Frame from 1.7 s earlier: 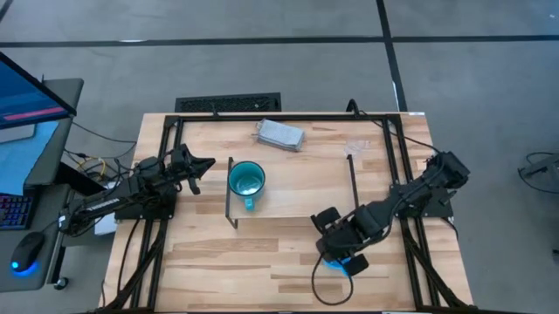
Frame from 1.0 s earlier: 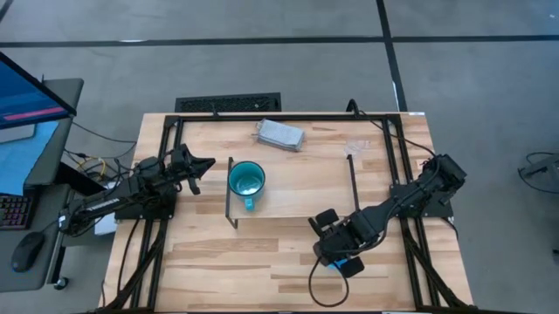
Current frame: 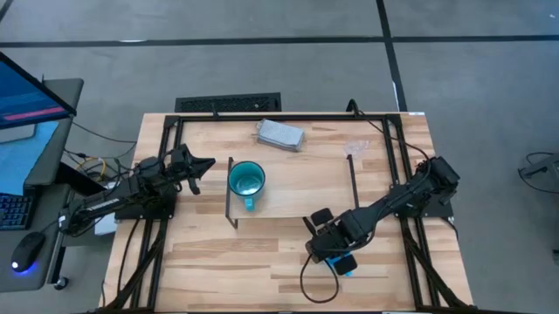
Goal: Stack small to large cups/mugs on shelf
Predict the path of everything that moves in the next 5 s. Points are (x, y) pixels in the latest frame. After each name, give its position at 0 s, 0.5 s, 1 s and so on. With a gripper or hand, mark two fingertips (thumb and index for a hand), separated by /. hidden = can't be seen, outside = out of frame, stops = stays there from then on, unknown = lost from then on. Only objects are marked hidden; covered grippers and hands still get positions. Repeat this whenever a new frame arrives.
blue plastic mug: (336, 257) (336, 257) (336, 257) (336, 257) (333, 261) (327, 260) (329, 253) (321, 224) (311, 202) (296, 189) (294, 189)
robot's right gripper: (327, 250)/(323, 242) (331, 249)/(327, 241) (329, 249)/(326, 243) (328, 251)/(325, 246) (327, 248)/(327, 248) (325, 248)/(325, 248) (330, 240)/(330, 240) (326, 216)/(326, 216) (314, 179)/(314, 179) (294, 171)/(294, 171) (293, 172)/(293, 172)

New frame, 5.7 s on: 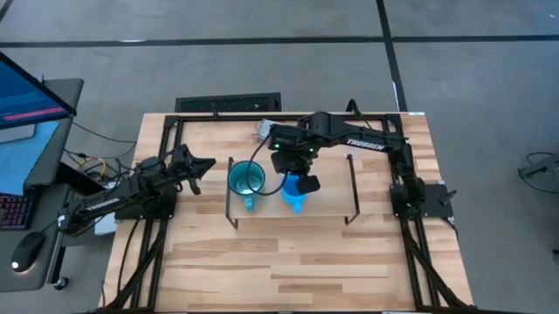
robot's right gripper: (290, 174)/(290, 174) (289, 174)/(288, 171) (289, 174)/(287, 170) (289, 175)/(287, 170) (289, 172)/(288, 167) (290, 176)/(287, 167) (293, 177)/(289, 164) (310, 147)/(311, 134) (340, 124)/(343, 114) (359, 129)/(363, 121) (358, 128)/(360, 120)

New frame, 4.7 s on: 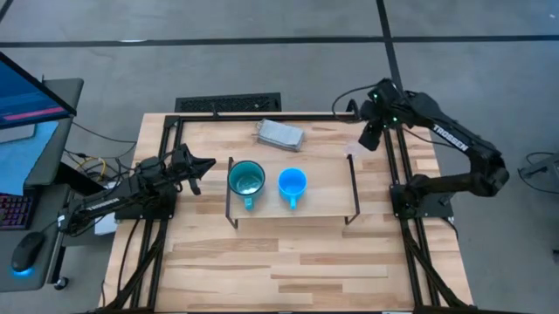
small clear plastic cup: (356, 149) (356, 149) (356, 149) (356, 149) (358, 150) (361, 151) (366, 154) (370, 155) stops
human hand: outside outside outside outside (395, 312)/(385, 310) (393, 312)/(382, 308) (386, 312)/(375, 307) (381, 312)/(377, 309) (358, 312)/(385, 309) (347, 310)/(388, 308) outside
robot's right gripper: (362, 132)/(366, 125) (352, 131)/(353, 123) (350, 137)/(348, 129) (352, 137)/(350, 131) (350, 141)/(347, 135) (350, 139)/(346, 134) (347, 146)/(344, 141) (345, 143)/(344, 141) (351, 140)/(351, 138) (348, 132)/(348, 131) (364, 127)/(364, 126)

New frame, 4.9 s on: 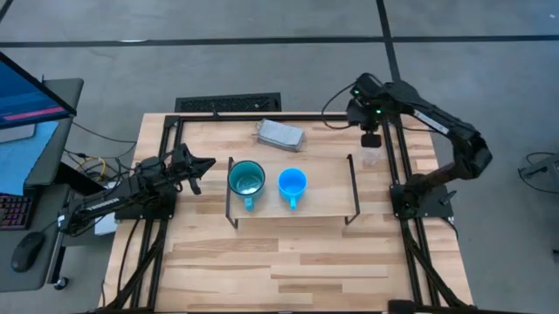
robot's right gripper: (360, 128)/(360, 127) (375, 135)/(375, 130) (370, 137)/(374, 128) (381, 138)/(389, 134) (381, 140)/(390, 139) (378, 155)/(387, 154) (377, 151)/(386, 151) (378, 146)/(386, 147) (376, 148)/(385, 149) (378, 149)/(383, 150) (375, 150)/(376, 150)

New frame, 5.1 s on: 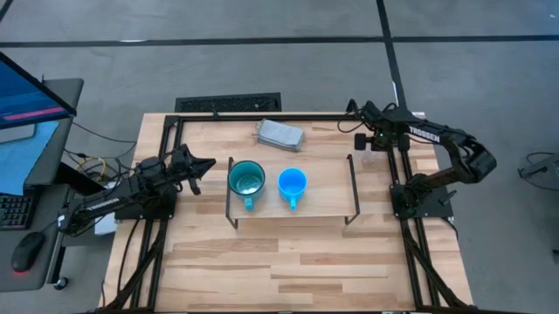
small clear plastic cup: (369, 154) (373, 150) (382, 133) (360, 142) (342, 152) (333, 165) (333, 174) (331, 178) (330, 183) (334, 182) (335, 188)
robot's right gripper: (375, 150)/(376, 150) (380, 146)/(380, 146) (392, 126)/(392, 126) (375, 123)/(375, 123) (347, 139)/(347, 139) (337, 154)/(337, 154) (334, 160)/(334, 159) (329, 163)/(329, 163) (327, 170)/(327, 169) (330, 168)/(330, 168) (333, 175)/(333, 175)

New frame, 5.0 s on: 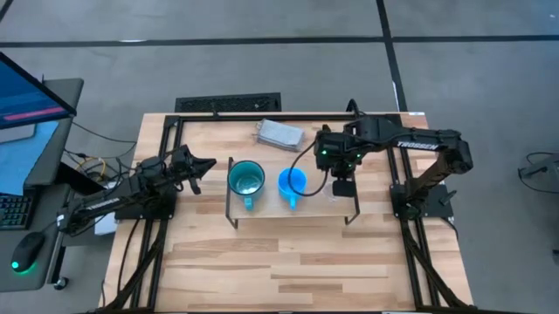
robot's right gripper: (333, 175)/(333, 175) (332, 173)/(332, 173) (331, 177)/(331, 177) (331, 177)/(331, 175) (331, 178)/(331, 175) (331, 178)/(330, 175) (331, 180)/(330, 173) (331, 180)/(330, 172) (331, 182)/(330, 171) (331, 185)/(330, 172) (331, 188)/(329, 174)

